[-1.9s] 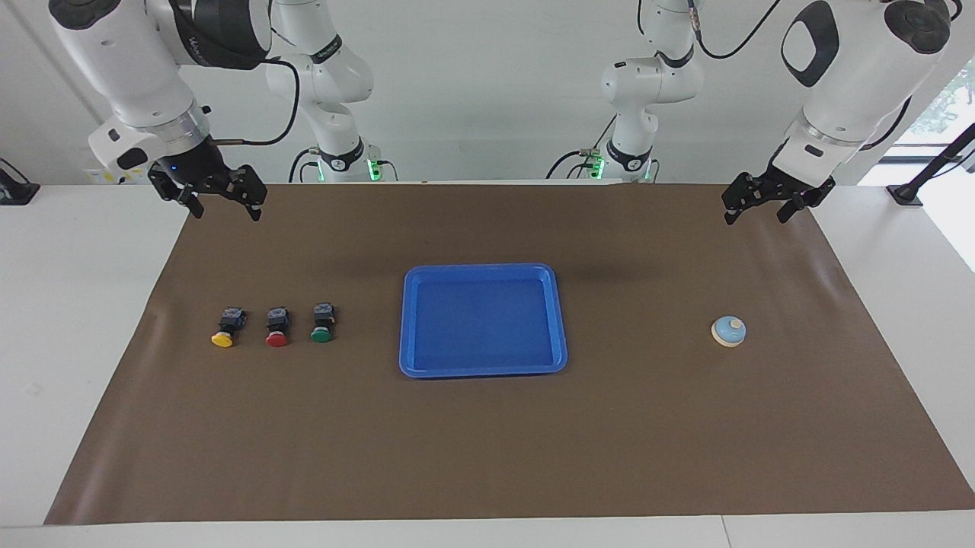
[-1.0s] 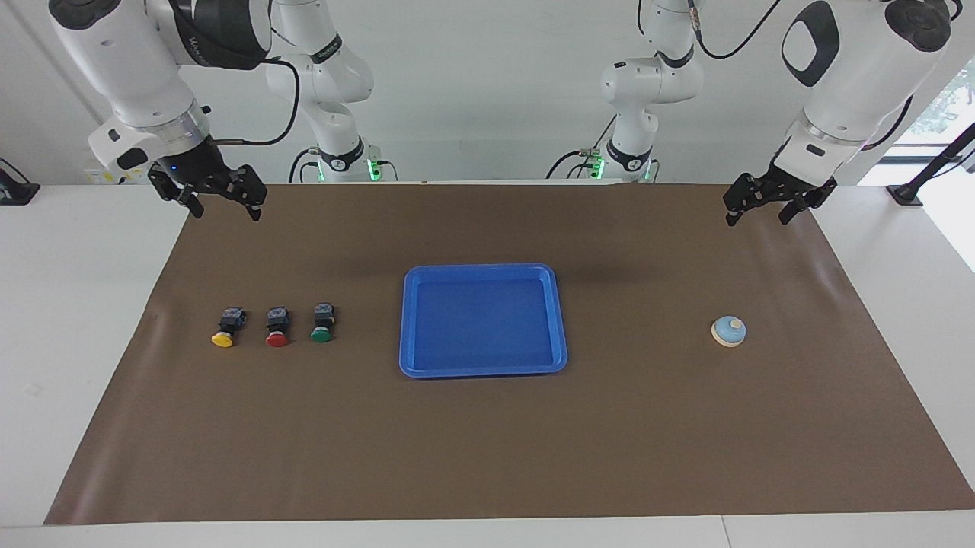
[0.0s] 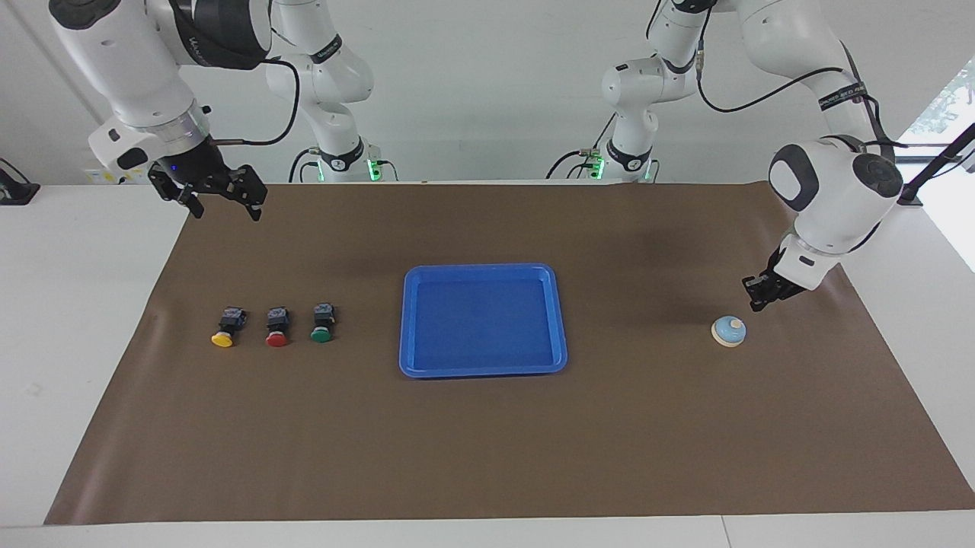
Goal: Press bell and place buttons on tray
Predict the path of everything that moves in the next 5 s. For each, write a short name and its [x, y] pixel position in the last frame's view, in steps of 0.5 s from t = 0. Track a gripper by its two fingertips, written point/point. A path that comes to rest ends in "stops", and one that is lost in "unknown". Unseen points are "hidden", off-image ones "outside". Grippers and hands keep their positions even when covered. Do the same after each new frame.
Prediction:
robot's left gripper: [761, 305]/[762, 305] [754, 318]/[754, 318] [740, 325]/[741, 325] [753, 308]/[757, 308] [753, 257]/[795, 256] [737, 205]/[784, 201] [734, 209]/[780, 205] stops
robot's right gripper: [202, 213]/[255, 216] [202, 213]/[255, 216] [202, 213]/[255, 216] [202, 213]/[255, 216] [202, 213]/[255, 216] [202, 213]/[255, 216] [202, 213]/[255, 216] [201, 213]/[255, 216] [181, 235]/[234, 236] [178, 289]/[227, 289] [206, 306]/[249, 307]

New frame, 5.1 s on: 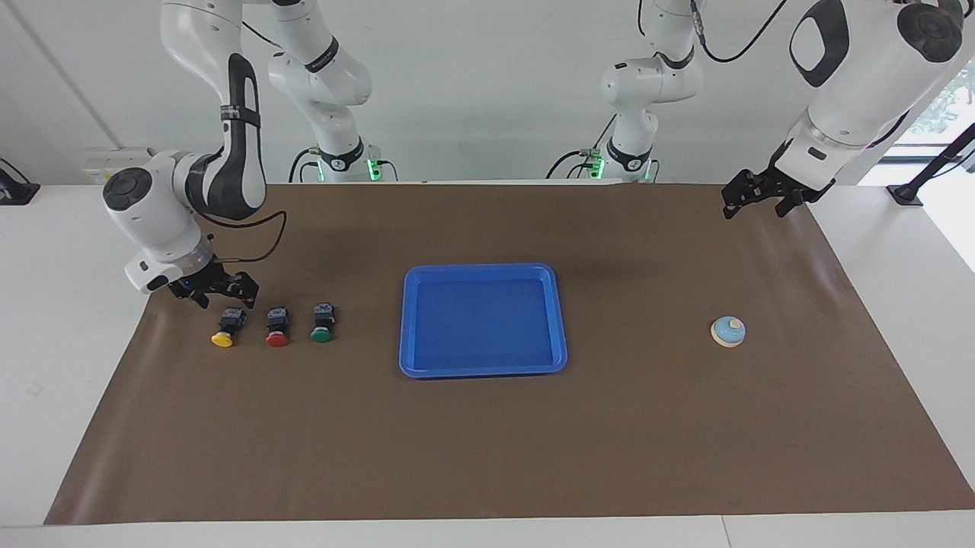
yellow push button: [227, 327] [227, 327] [227, 327] [226, 329] [306, 317] [424, 305] [435, 317] [431, 319] [422, 319] stops
robot's right gripper: [206, 305]/[249, 305] [211, 313]/[251, 314] [214, 322]/[248, 323] [223, 323]/[242, 322] [342, 307]/[362, 309] [434, 300]/[452, 304] [430, 314]/[448, 316] [420, 313]/[438, 313] [378, 305]/[420, 308] [281, 308]/[326, 308] [255, 313]/[298, 310]

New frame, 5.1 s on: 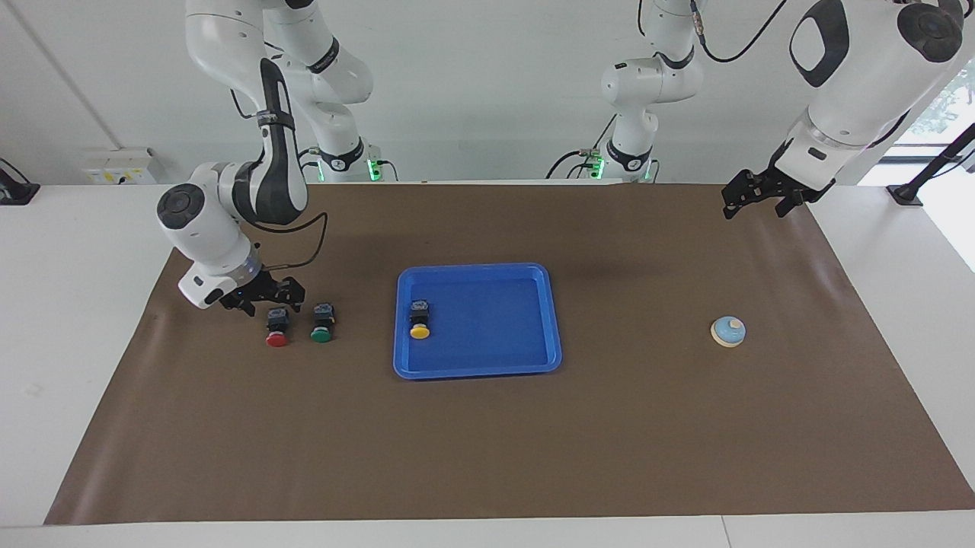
red push button: [277, 327] [277, 327] [276, 327] [353, 318] [438, 302] [453, 326] stops
robot's right gripper: [254, 313]/[296, 309] [255, 318]/[295, 314] [268, 322]/[286, 320] [342, 310]/[362, 308] [445, 296]/[464, 297] [445, 318]/[463, 319] [445, 308]/[476, 312] [363, 307]/[406, 311] [292, 314]/[335, 313] [302, 319]/[343, 317] [317, 323]/[336, 322]

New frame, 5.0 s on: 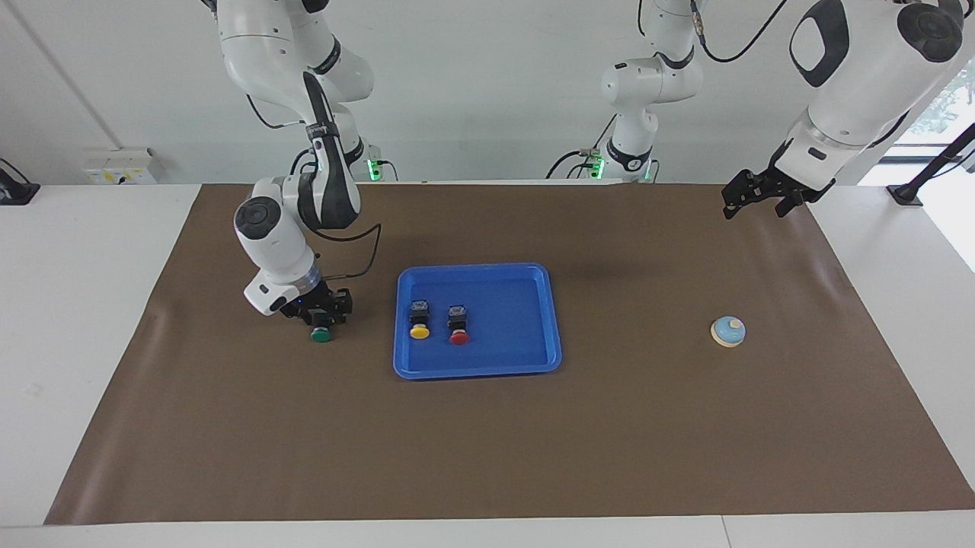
green push button: [323, 323] [363, 314] [474, 302] [488, 310] [495, 315] stops
robot's left gripper: [733, 212]/[782, 210] [733, 212]/[782, 210] [733, 212]/[782, 210] [733, 212]/[782, 210] [733, 212]/[782, 210] [733, 212]/[782, 210] [733, 212]/[782, 210] [733, 214]/[781, 211] [763, 234]/[769, 233] [766, 274]/[766, 274] [753, 311]/[753, 311]
robot's right gripper: [317, 323]/[336, 322] [352, 312]/[372, 311] [471, 299]/[491, 298] [480, 312]/[499, 311] [490, 314]/[508, 313] [470, 306]/[511, 305] [387, 287]/[436, 283] [263, 224]/[320, 218] [225, 223]/[281, 221] stops

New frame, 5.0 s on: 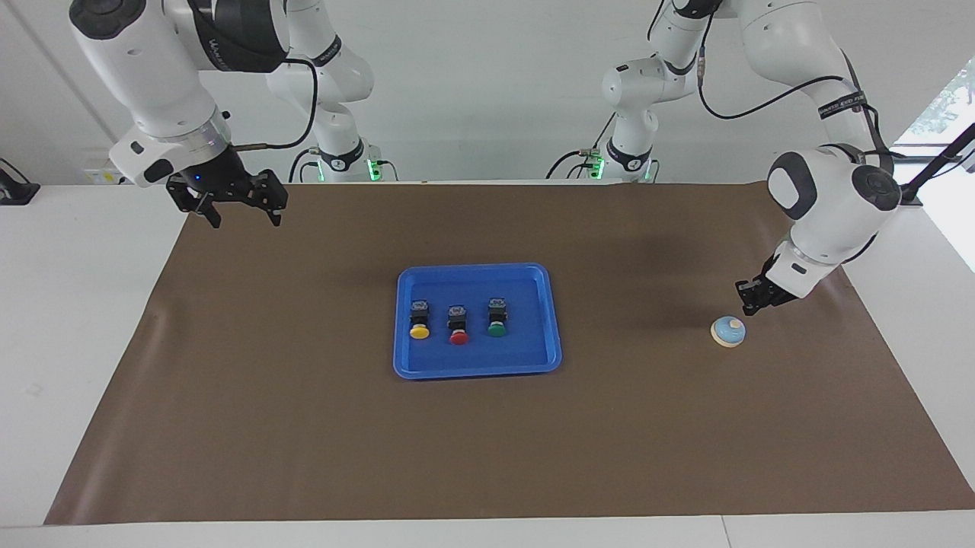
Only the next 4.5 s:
robot's left gripper: [753, 311]/[753, 311] [738, 324]/[739, 324] [749, 303]/[752, 303] [749, 259]/[789, 260] [742, 212]/[789, 214] [732, 213]/[779, 212] stops

